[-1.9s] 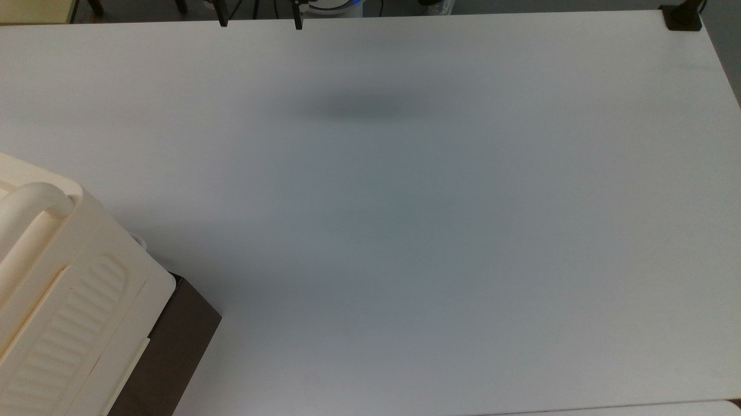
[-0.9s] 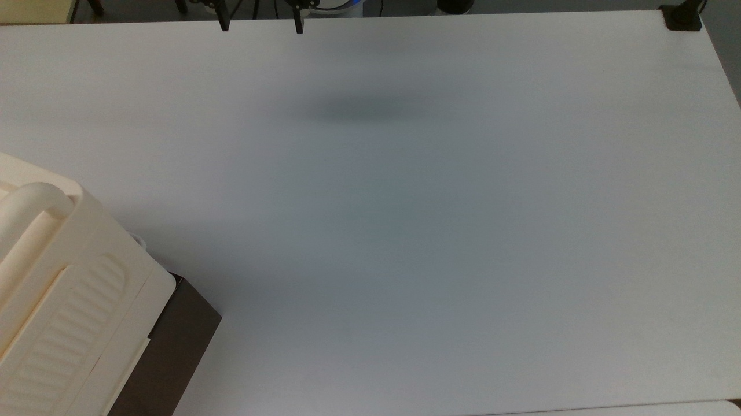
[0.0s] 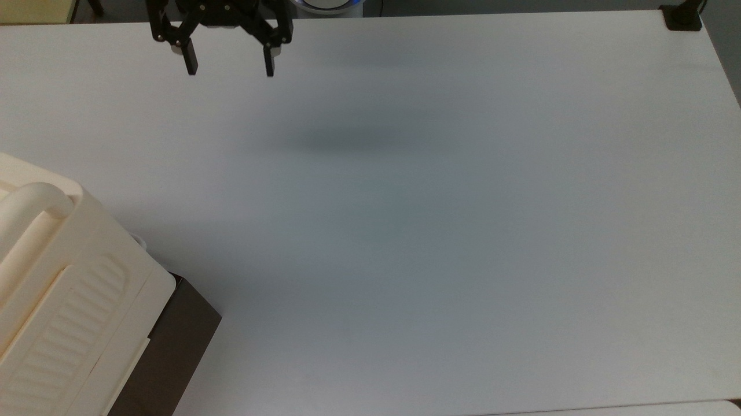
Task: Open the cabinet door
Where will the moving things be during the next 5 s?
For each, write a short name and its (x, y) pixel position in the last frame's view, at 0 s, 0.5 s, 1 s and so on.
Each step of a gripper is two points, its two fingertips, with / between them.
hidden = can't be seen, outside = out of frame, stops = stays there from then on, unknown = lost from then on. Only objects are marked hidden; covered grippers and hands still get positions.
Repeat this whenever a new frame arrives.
cream plastic cabinet door: (46, 199) (46, 199) (46, 199) (46, 199) (46, 199) (46, 199) (46, 199) (46, 198) (49, 194) (54, 186) (57, 176)
gripper: (199, 70)/(270, 71) (161, 121)/(212, 124) (137, 144)/(176, 149) (91, 173)/(130, 181) (74, 182)/(109, 190) (67, 195)/(98, 202) (84, 200)/(95, 203) (83, 200)/(93, 202) (89, 188)/(99, 190) (99, 174)/(109, 177) (104, 164)/(114, 166)

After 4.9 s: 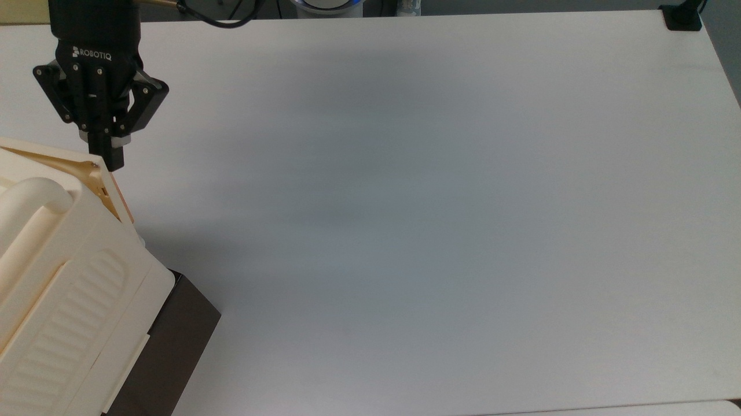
cream plastic cabinet door: (56, 183) (60, 159) (64, 132) (62, 104) (57, 89) (54, 82) (51, 77) (33, 59) (15, 42) (4, 32) (3, 31)
gripper: (102, 169)/(112, 171) (111, 155)/(121, 157) (106, 89)/(133, 94) (67, 27)/(122, 34) (51, 3)/(112, 7) (39, 1)/(93, 10) (33, 19)/(87, 34) outside/(76, 15) outside outside outside

